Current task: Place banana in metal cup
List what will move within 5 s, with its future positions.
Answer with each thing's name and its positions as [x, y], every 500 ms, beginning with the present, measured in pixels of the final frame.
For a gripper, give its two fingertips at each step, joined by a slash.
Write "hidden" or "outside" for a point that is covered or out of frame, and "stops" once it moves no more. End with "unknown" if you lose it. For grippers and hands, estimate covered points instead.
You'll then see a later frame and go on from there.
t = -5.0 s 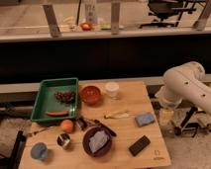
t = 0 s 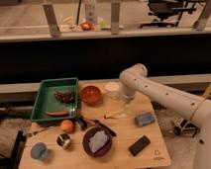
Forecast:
banana: [117, 115] [117, 113] [117, 111] [117, 110] [117, 108] [116, 107] [116, 105] [116, 103] [116, 102] [116, 100] [115, 98]
robot's right gripper: [127, 112]/[118, 95] [125, 113]/[115, 96] [123, 114]/[114, 98] [122, 116]/[113, 99] [121, 116]/[112, 100] [119, 115]/[112, 102] [117, 112]/[112, 104] [115, 106]/[115, 105] [116, 105]/[115, 103] [116, 100]/[116, 99] [118, 96]/[117, 95]

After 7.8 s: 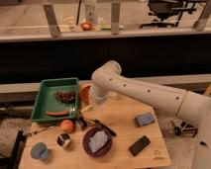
banana: [91, 107] [84, 109] [78, 113] [69, 125] [64, 134] [62, 140] [61, 142] stops
robot's right gripper: [93, 104]/[93, 103] [89, 105]/[88, 103] [82, 109]/[81, 108] [72, 118]/[71, 117] [68, 129]/[66, 128] [64, 134]/[62, 133] [63, 135]/[61, 135] [64, 136]/[59, 135] [72, 137]/[52, 132] [75, 136]/[50, 131] [75, 135]/[50, 131]

